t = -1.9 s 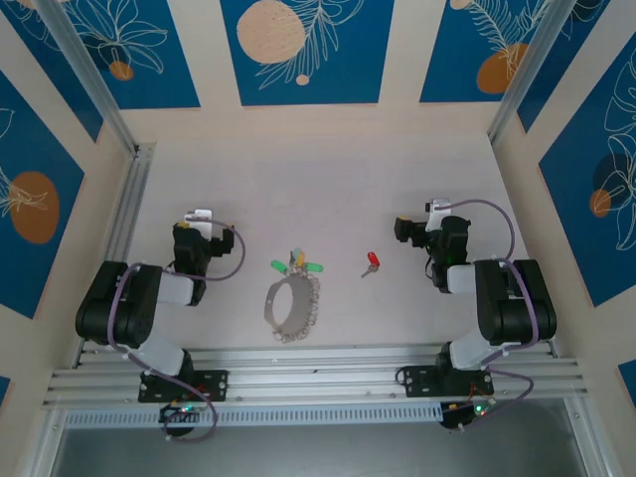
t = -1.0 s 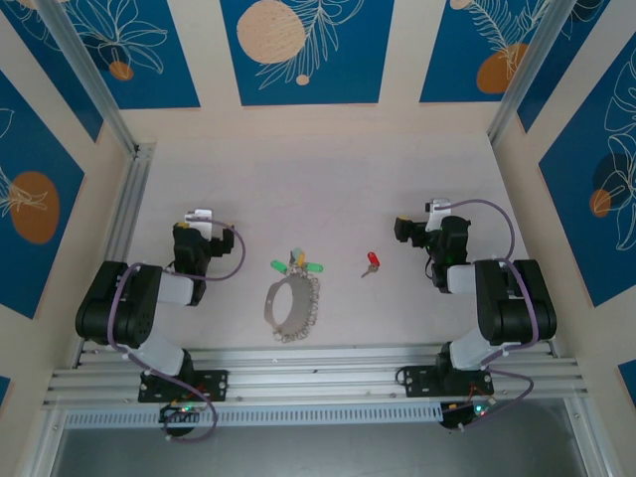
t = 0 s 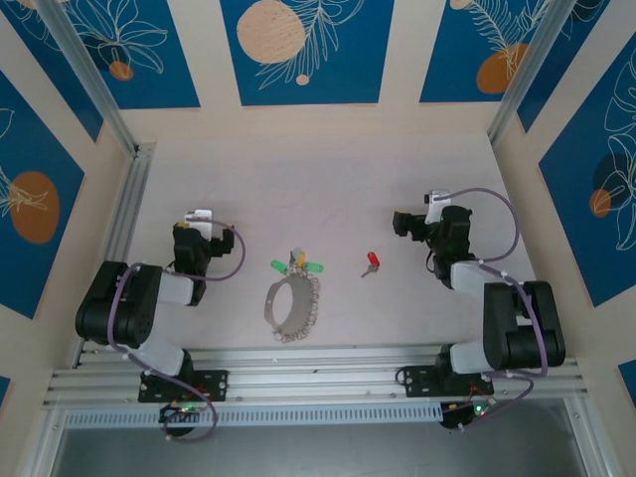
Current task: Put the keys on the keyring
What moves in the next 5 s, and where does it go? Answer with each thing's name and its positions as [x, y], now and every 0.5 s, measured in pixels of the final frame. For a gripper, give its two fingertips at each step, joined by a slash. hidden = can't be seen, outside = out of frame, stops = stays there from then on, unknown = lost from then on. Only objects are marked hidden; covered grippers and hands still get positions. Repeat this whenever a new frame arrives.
robot's left gripper: [190, 223]/[225, 225] [186, 197]/[222, 192] [230, 259]/[257, 250] [241, 266]/[266, 258] [249, 259]/[272, 251] [251, 256]/[273, 248] [252, 258]/[273, 249] [253, 252]/[274, 243] stops
robot's right gripper: [400, 212]/[433, 210] [362, 226]/[391, 214] [315, 256]/[324, 240] [306, 258]/[310, 253] [312, 272]/[315, 269] [311, 269]/[314, 266] [309, 276]/[315, 269] [308, 277]/[316, 270] [307, 280]/[312, 273] [307, 283]/[311, 278] [309, 282]/[309, 282]

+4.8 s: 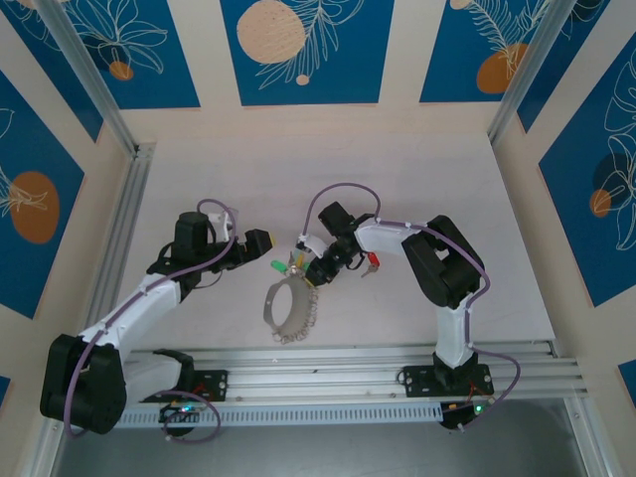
metal keyring plate with rings and tagged keys: [293, 300] [290, 304] [284, 284] [281, 275] [280, 272] [282, 268] [285, 265] [289, 266] [293, 267] [299, 277] [303, 270]
robot's left gripper: [255, 251]/[274, 241] [251, 251]/[268, 245] [265, 240]/[265, 240] [274, 243]/[278, 251] [272, 239]/[276, 252] [278, 234]/[283, 246] [284, 235]/[288, 246] [289, 244]/[289, 244] [290, 249]/[290, 250] [286, 245]/[289, 256] [283, 235]/[286, 249]
robot's right gripper: [308, 282]/[310, 280] [308, 282]/[308, 282] [294, 264]/[294, 264] [291, 248]/[291, 248] [286, 240]/[286, 240] [285, 241]/[285, 240] [287, 241]/[287, 241] [288, 241]/[288, 241] [291, 246]/[291, 246] [295, 249]/[295, 249] [293, 241]/[293, 241]

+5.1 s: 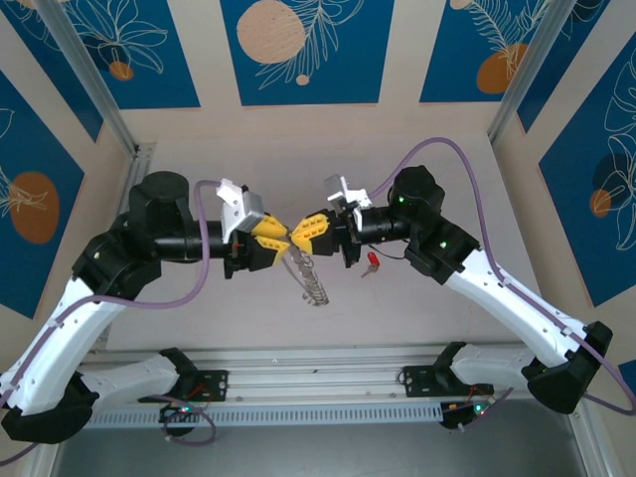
robot's left gripper: [286, 233]/[289, 247] [292, 230]/[294, 242] [293, 236]/[293, 238] [289, 244]/[289, 245] [290, 243]/[290, 244] [293, 244]/[293, 244] [292, 247]/[292, 248] [292, 247]/[292, 248] [292, 247]/[292, 248] [273, 227]/[279, 256] [271, 231]/[275, 248]
robot's right gripper: [292, 239]/[292, 238] [291, 234]/[291, 234] [292, 234]/[292, 234] [287, 244]/[287, 244] [292, 258]/[290, 242] [310, 255]/[310, 241] [305, 254]/[305, 243] [303, 251]/[303, 248] [301, 251]/[301, 251] [300, 245]/[300, 245] [297, 247]/[297, 246]

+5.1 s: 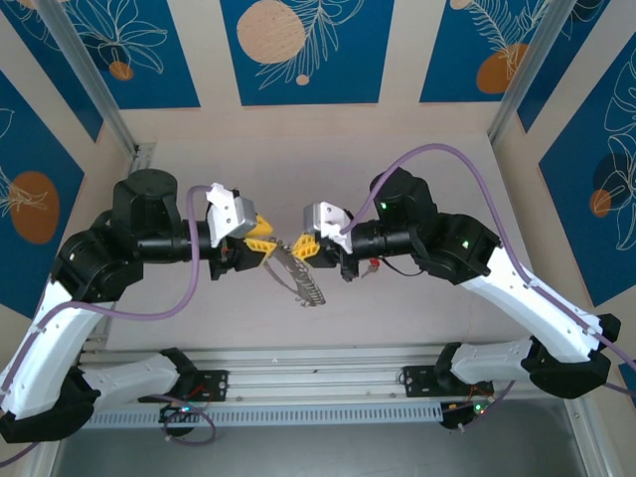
metal keyring plate with rings and tagged keys: [293, 271] [297, 288] [298, 290] [295, 283] [292, 275] [298, 270] [306, 263] [314, 259] [313, 259] [316, 261] [318, 270]
robot's left gripper: [272, 232]/[275, 246] [262, 237]/[264, 246] [267, 238]/[269, 249] [285, 235]/[287, 247] [289, 231]/[290, 242] [291, 233]/[291, 236] [303, 232]/[303, 236] [304, 229]/[306, 244] [299, 229]/[300, 244] [302, 231]/[303, 244] [304, 231]/[305, 245]
robot's right gripper: [295, 253]/[295, 252] [308, 270]/[308, 269] [296, 260]/[296, 260] [294, 252]/[294, 252] [296, 242]/[296, 241] [300, 233]/[300, 233] [303, 233]/[303, 233] [310, 231]/[310, 230] [309, 235]/[309, 234] stops

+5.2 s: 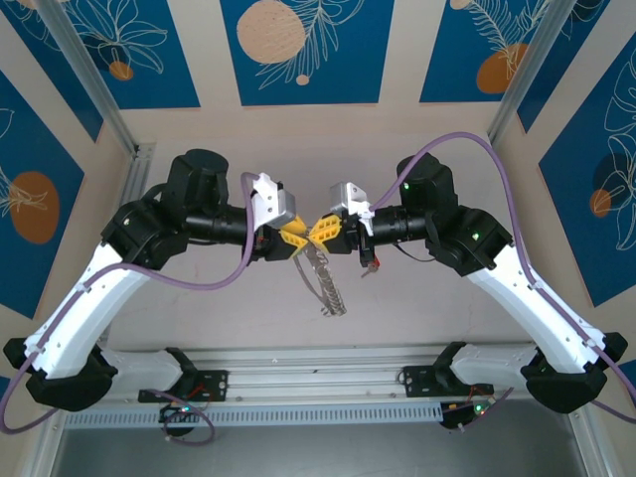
metal keyring plate with rings and tagged keys: [319, 273] [323, 275] [321, 277] [319, 279] [318, 280] [317, 280] [311, 275] [310, 281] [310, 283] [315, 276] [315, 275]
robot's left gripper: [306, 231]/[307, 244] [307, 239]/[307, 240] [305, 245]/[305, 245] [307, 250]/[307, 250] [309, 254]/[309, 254] [309, 255]/[309, 256] [306, 257]/[306, 257] [307, 258]/[307, 259] [307, 258]/[307, 259] [301, 242]/[303, 266] [303, 246]/[304, 262]
robot's right gripper: [310, 238]/[310, 238] [311, 237]/[311, 237] [316, 249]/[316, 227] [312, 243]/[313, 239] [319, 256]/[318, 241] [316, 267]/[315, 254] [312, 269]/[311, 254] [313, 265]/[313, 248] [311, 259]/[311, 259] [316, 254]/[316, 254] [316, 250]/[316, 250]

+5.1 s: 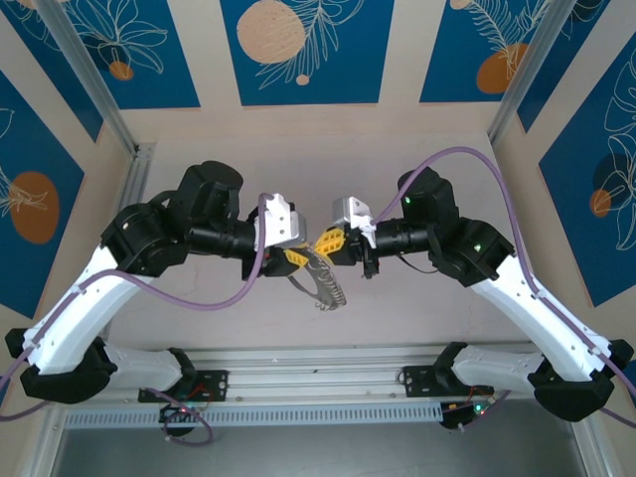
metal keyring plate with rings and tagged keys: [315, 275] [310, 278] [317, 282] [323, 282] [322, 277] [319, 276] [324, 273] [328, 268] [320, 273] [314, 281] [314, 281]
robot's left gripper: [305, 246]/[306, 261] [310, 244]/[311, 258] [311, 245]/[312, 254] [309, 244]/[310, 253] [304, 244]/[306, 257] [303, 240]/[305, 256] [312, 244]/[313, 251] [313, 247]/[313, 247] [308, 249]/[308, 249] [297, 257]/[297, 258] [299, 258]/[299, 258]
robot's right gripper: [316, 249]/[316, 249] [315, 248]/[315, 248] [314, 249]/[314, 249] [314, 248]/[314, 248] [316, 245]/[316, 244] [316, 245]/[316, 245] [315, 245]/[315, 245] [317, 251]/[317, 238] [340, 243]/[351, 211] [363, 250]/[378, 245] [334, 271]/[336, 258]

